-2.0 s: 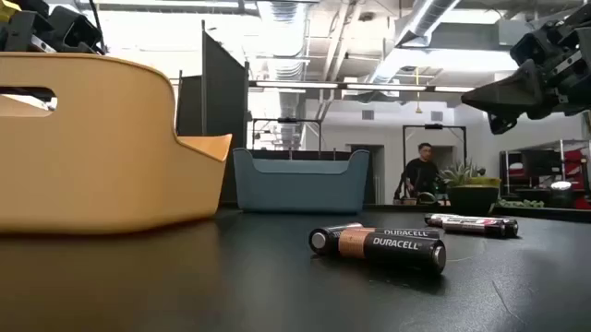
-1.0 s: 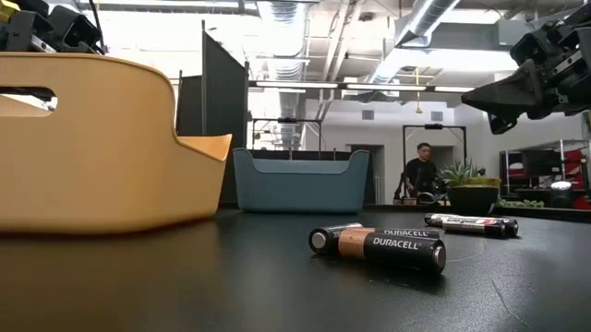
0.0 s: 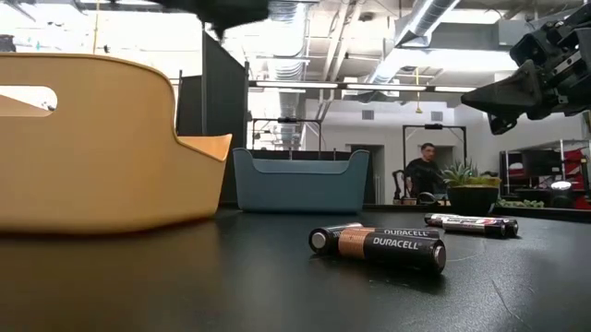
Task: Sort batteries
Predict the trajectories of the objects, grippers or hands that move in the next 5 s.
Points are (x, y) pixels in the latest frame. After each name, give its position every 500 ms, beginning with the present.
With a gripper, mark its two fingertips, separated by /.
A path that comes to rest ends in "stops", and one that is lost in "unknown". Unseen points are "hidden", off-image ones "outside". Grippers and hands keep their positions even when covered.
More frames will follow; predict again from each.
black and copper Duracell battery: (336, 237) (336, 237) (336, 237) (336, 237) (336, 237) (334, 237) (332, 237) (332, 237) (317, 235) (291, 231) (274, 229)
black and copper Duracell battery: (393, 240) (393, 240) (393, 240) (393, 240) (393, 240) (392, 239) (392, 239) (392, 239) (377, 237) (363, 236) (354, 234)
left gripper: (268, 14)/(266, 7) (363, 91)/(366, 86) (363, 144)/(373, 142) (321, 163)/(344, 168) (324, 188)/(340, 186) (345, 205)/(332, 209) (357, 208)/(327, 221) (353, 222)/(321, 230) (342, 234)/(316, 234) (322, 239)/(302, 233) (306, 240)/(290, 232)
right gripper: (461, 98)/(464, 100) (459, 91)/(462, 93) (459, 79)/(462, 82) stops

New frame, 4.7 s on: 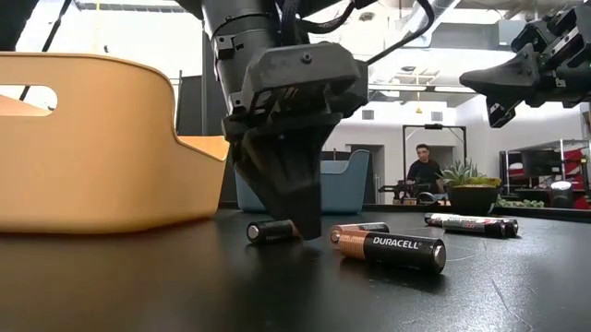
black and copper Duracell battery: (281, 230) (270, 229) (260, 228) (263, 209) (264, 141) (206, 100) hidden hidden hidden hidden hidden
black and copper Duracell battery: (360, 235) (349, 234) (338, 233) stops
left gripper: (312, 240)/(294, 231) (301, 239)/(288, 232) (290, 239)/(282, 232) (292, 221)/(287, 214) (287, 151)/(282, 147) (226, 110)/(222, 107) (178, 129)/(174, 126) (165, 152)/(161, 149) (192, 126)/(185, 124) (194, 119)/(188, 116) (193, 118)/(187, 116)
right gripper: (459, 78)/(462, 81) (459, 78)/(462, 81) (459, 78)/(462, 81) (459, 78)/(462, 81) (459, 78)/(462, 81) (459, 81)/(462, 84) (466, 68)/(464, 75) (471, 47)/(463, 61) (448, 59)/(442, 77) (433, 147)/(436, 167) (431, 191)/(441, 198)

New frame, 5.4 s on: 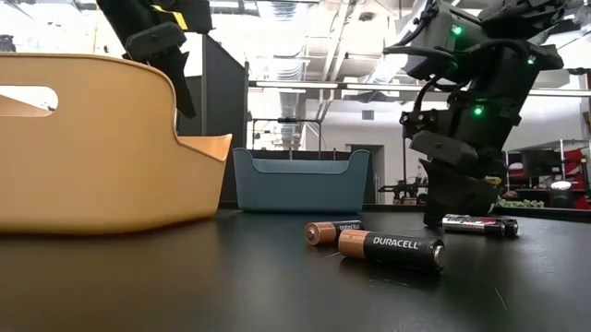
silver Energizer battery: (452, 221) (454, 215) (456, 208) (400, 157) (345, 110) (334, 139) hidden hidden hidden hidden hidden
left gripper: (192, 117)/(187, 115) (192, 117)/(187, 115) (192, 117)/(187, 115) (197, 114)/(194, 112) (224, 96)/(230, 90) (253, 73)/(263, 60) (277, 60)/(284, 42) (301, 105)/(310, 89) (325, 188)/(340, 178) (337, 236)/(331, 223) (340, 244)/(331, 233)
right gripper: (430, 227)/(445, 223) (432, 220)/(445, 217) (434, 213)/(445, 211) (381, 157)/(389, 156) (333, 104)/(339, 104) (324, 127)/(330, 128) (318, 86)/(327, 92) outside outside outside outside

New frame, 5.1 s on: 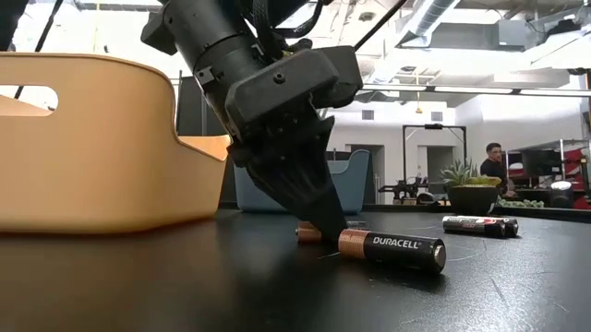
black and copper Duracell battery: (331, 231) (327, 230) (322, 179) (267, 81) hidden hidden hidden hidden hidden hidden hidden
left gripper: (340, 243)/(331, 233) (335, 242)/(328, 233) (330, 187)/(324, 183) (270, 87)/(266, 83) (203, 107)/(199, 103) (148, 166)/(144, 162) (161, 156)/(157, 151) (216, 108)/(222, 105) (270, 109)/(286, 104) (312, 153)/(340, 145) (350, 171)/(367, 154)
right gripper: outside outside outside outside outside outside outside (413, 70)/(419, 74) (419, 76)/(424, 81) (458, 108)/(458, 109) (487, 175)/(480, 170)

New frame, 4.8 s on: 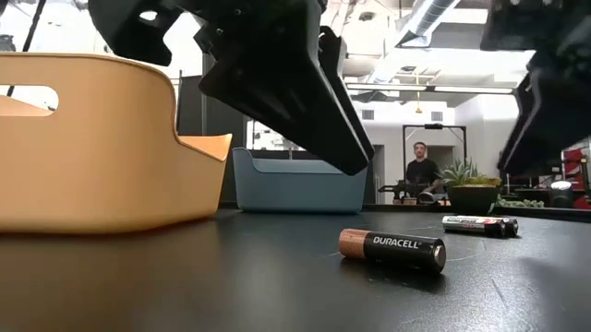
black and copper Duracell battery: (392, 250) (392, 250) (392, 250) (392, 250) (392, 250) (392, 250) (392, 250) (392, 250) (392, 250) (392, 250) (406, 251)
left gripper: (353, 175)/(370, 158) (344, 162)/(362, 148) (344, 130)/(359, 121) (360, 116)/(371, 110) (372, 117)/(382, 110) (378, 115)/(389, 106) (384, 112)/(395, 102) (378, 133)/(391, 123) (369, 160)/(385, 149) (360, 186)/(380, 175) (353, 209)/(377, 196)
right gripper: (511, 175)/(500, 168) (439, 174)/(441, 173) (440, 158)/(445, 153) (471, 175)/(471, 164) (478, 197)/(476, 186) (477, 203)/(474, 193) (477, 210)/(473, 201) (472, 204)/(469, 195) (466, 195)/(464, 187) (461, 185)/(459, 178) (469, 192)/(467, 184)

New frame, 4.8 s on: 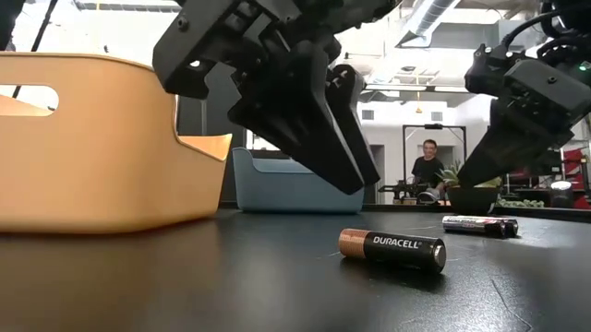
black and copper Duracell battery: (392, 250) (428, 252) (449, 249) (473, 244) (495, 241) (516, 239) (537, 236) (549, 234) (562, 232) (574, 231) (578, 230)
silver Energizer battery: (489, 226) (489, 226) (489, 226) (486, 224) (432, 175) (377, 143) (325, 120) hidden hidden hidden hidden
left gripper: (352, 194)/(375, 183) (355, 231)/(380, 217) (366, 228)/(388, 211) (374, 224)/(390, 209) (376, 173)/(383, 165) (338, 122)/(346, 115) (291, 74)/(301, 65) (338, 110)/(351, 102) (385, 146)/(401, 138) (432, 183)/(452, 174) (462, 167)/(475, 159)
right gripper: (461, 185)/(459, 178) (482, 202)/(480, 192) (493, 226)/(483, 216) (488, 229)/(478, 220) (428, 184)/(425, 178) (373, 150)/(371, 145) (323, 121)/(320, 117) outside outside outside outside

